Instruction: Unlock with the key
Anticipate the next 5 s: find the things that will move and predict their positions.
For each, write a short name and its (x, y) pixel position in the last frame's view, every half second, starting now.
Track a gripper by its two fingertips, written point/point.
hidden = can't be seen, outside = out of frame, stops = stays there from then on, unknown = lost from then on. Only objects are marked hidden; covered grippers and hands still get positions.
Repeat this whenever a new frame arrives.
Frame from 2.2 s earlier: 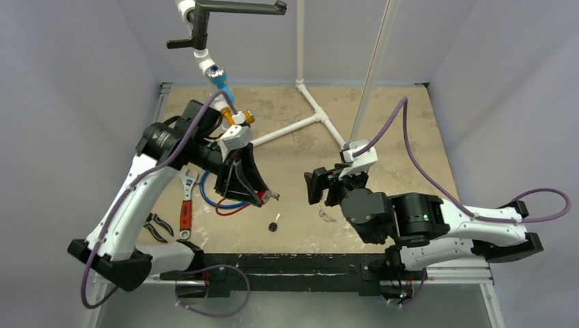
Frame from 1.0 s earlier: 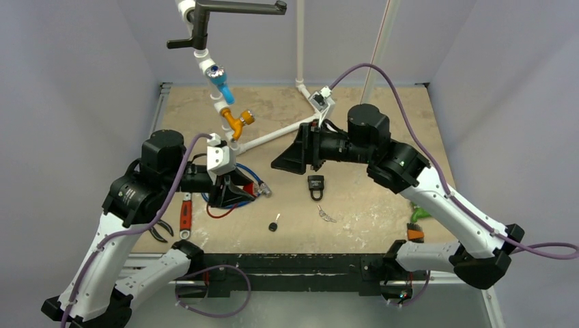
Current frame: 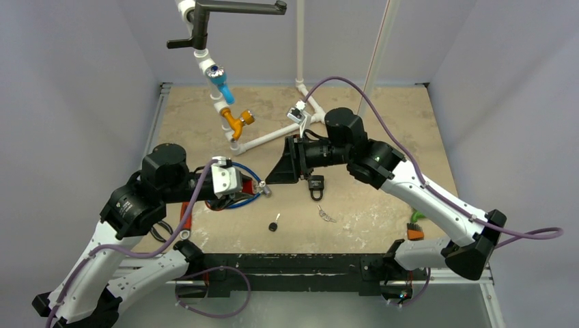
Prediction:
red cable padlock: (237, 191) (239, 190) (239, 189) (238, 189) (236, 189) (234, 190) (232, 191) (230, 190) (229, 188) (227, 187) (230, 181)
small silver keys: (261, 186) (261, 186) (261, 185) (260, 184) (257, 185) (254, 187) (253, 185) (252, 181) (251, 178) stops
robot's left gripper: (253, 184)/(254, 194) (253, 183)/(254, 193) (252, 182)/(254, 192) (252, 183)/(253, 192) (248, 182)/(250, 192) (248, 183)/(249, 192) (246, 181)/(248, 190) (243, 177)/(246, 186) (243, 175)/(246, 184) stops
robot's right gripper: (267, 180)/(270, 178) (262, 177)/(264, 176) (262, 179)/(264, 178) (262, 181)/(262, 181) (257, 184)/(257, 184) (256, 185)/(256, 185) (254, 183)/(254, 183) (252, 179)/(252, 179) (252, 177)/(252, 177) (251, 176)/(251, 176) (246, 186)/(249, 183)

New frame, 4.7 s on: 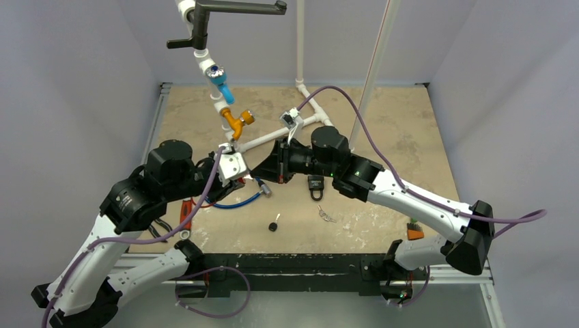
red cable padlock: (227, 187) (231, 178) (232, 178) (232, 191) (234, 198) (236, 200) (239, 199) (244, 190) (251, 177) stops
small silver keys: (250, 176) (253, 173) (256, 176) (257, 197) (257, 211) (257, 220) (257, 219) (261, 210) (271, 198) hidden hidden
robot's left gripper: (241, 174)/(245, 183) (248, 166)/(251, 176) (246, 171)/(249, 181) (250, 188)/(250, 198) (253, 208)/(251, 215) (254, 212)/(251, 215) (256, 216)/(253, 216) (255, 205)/(249, 205) (269, 192)/(264, 193) (267, 188)/(262, 191) (267, 186)/(263, 191)
robot's right gripper: (251, 176)/(251, 176) (246, 198)/(251, 193) (257, 198)/(264, 191) (267, 185)/(276, 175) (268, 193)/(275, 182) (266, 201)/(269, 191) (268, 202)/(271, 191) (277, 203)/(282, 191) (280, 205)/(287, 193) (282, 197)/(289, 177) (264, 196)/(269, 176)

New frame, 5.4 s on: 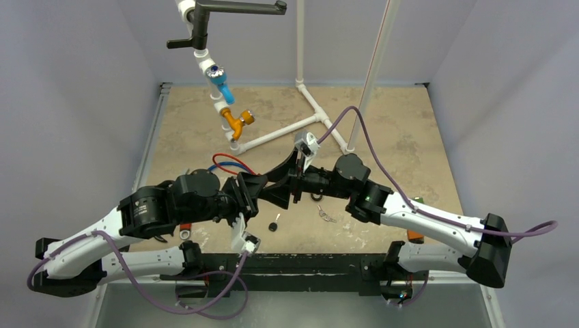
red cable padlock: (246, 174) (246, 176) (245, 187) (243, 199) (243, 208) (244, 215) (241, 216) (236, 215) (237, 214) (239, 211) (239, 210)
small silver keys: hidden hidden hidden hidden hidden (271, 219) (268, 217) (265, 216) (265, 214) (266, 209) (264, 207)
robot's left gripper: (266, 182)/(262, 188) (267, 174)/(259, 196) (257, 164)/(254, 202) (259, 201)/(252, 228) (260, 212)/(259, 218) (260, 218)/(259, 223) (258, 216)/(257, 222) (251, 216)/(250, 222) (251, 215)/(251, 221) (253, 208)/(253, 214) (252, 208)/(253, 213)
robot's right gripper: (257, 192)/(261, 179) (258, 185)/(259, 182) (260, 199)/(261, 195) (261, 211)/(262, 207) (258, 214)/(258, 210) (266, 213)/(274, 186) (280, 214)/(287, 186) (273, 225)/(273, 198) (272, 211)/(272, 202) (269, 211)/(269, 206) (268, 206)/(268, 206)

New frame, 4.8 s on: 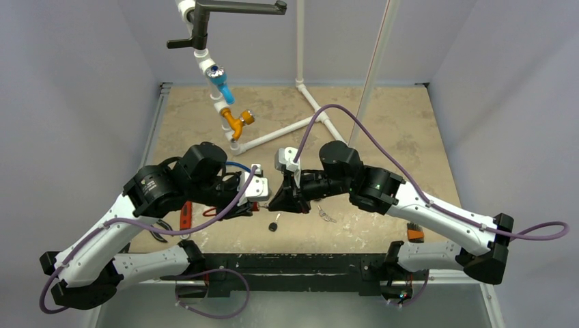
red cable padlock: (240, 209) (238, 210) (237, 212) (236, 213) (234, 214) (238, 210) (246, 204) (234, 202) (218, 193) (228, 193) (234, 226)
small silver keys: (265, 207) (263, 207) (261, 207) (259, 208) (256, 209) (260, 205) (268, 201) (266, 206) hidden (250, 198) hidden
robot's left gripper: (253, 208)/(253, 213) (251, 210)/(251, 215) (249, 212)/(249, 217) (248, 213)/(248, 218) (245, 214)/(245, 219) (244, 216)/(244, 220) (261, 204)/(261, 209) (251, 215)/(248, 219) (239, 192)/(235, 193) (247, 190)/(245, 194) (250, 233)/(248, 238)
robot's right gripper: (269, 208)/(269, 208) (266, 207)/(266, 207) (264, 206)/(264, 206) (260, 207)/(260, 207) (256, 207)/(256, 207) (251, 213)/(251, 213) (267, 216)/(274, 191) (286, 202)/(301, 176) (283, 202)/(299, 177) (281, 208)/(290, 187) (283, 211)/(286, 198)

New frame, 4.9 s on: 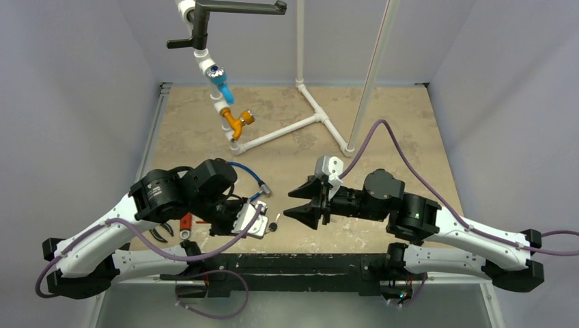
red cable padlock: (233, 227) (242, 224) (247, 222) (246, 221) (246, 220) (244, 216) (239, 205) (237, 199) (238, 196) (240, 189) (243, 186)
small silver keys: hidden hidden (270, 222) (270, 221) (269, 220) (268, 217) (265, 211) (263, 207) (262, 204) (265, 201) (267, 193)
robot's left gripper: (249, 231)/(247, 236) (259, 228)/(258, 233) (261, 226)/(261, 230) (261, 225)/(260, 230) (262, 224)/(261, 229) (260, 223)/(259, 227) (253, 209)/(253, 214) (255, 199)/(255, 205) (257, 193)/(256, 198) (260, 182)/(260, 187) (260, 182)/(260, 188)
robot's right gripper: (284, 211)/(287, 197) (271, 221)/(272, 211) (267, 226)/(267, 220) (267, 225)/(267, 220) (267, 222)/(267, 220) (266, 218)/(266, 218) (260, 210)/(260, 210) (260, 205)/(260, 205) (260, 203)/(260, 203) (262, 207)/(260, 205) (281, 190)/(279, 179)

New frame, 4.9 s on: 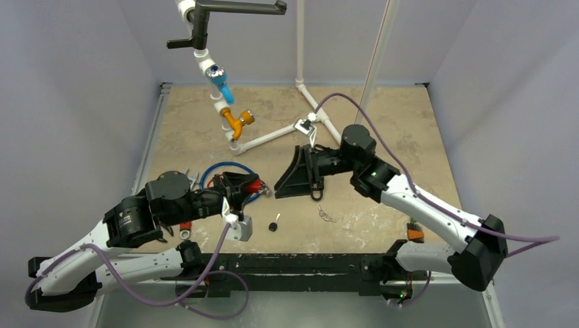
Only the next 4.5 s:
red cable padlock: (242, 185) (247, 197) (254, 207) (253, 206) (254, 208) (258, 208) (257, 205) (255, 204) stops
small silver keys: (267, 191) (270, 204) (278, 208) hidden hidden hidden hidden hidden hidden hidden
robot's left gripper: (259, 180)/(260, 185) (264, 199)/(264, 205) (272, 209)/(271, 214) (271, 209)/(271, 214) (270, 195)/(270, 215) (254, 187)/(255, 206) (255, 195)/(256, 203) (255, 201)/(255, 201) stops
robot's right gripper: (277, 196)/(275, 189) (296, 187)/(299, 156) (277, 209)/(279, 179) (267, 208)/(267, 196) (268, 205)/(268, 203) (275, 206)/(275, 203) (271, 205)/(271, 202) (268, 205)/(269, 201) (262, 209)/(263, 197) (264, 205)/(265, 201)

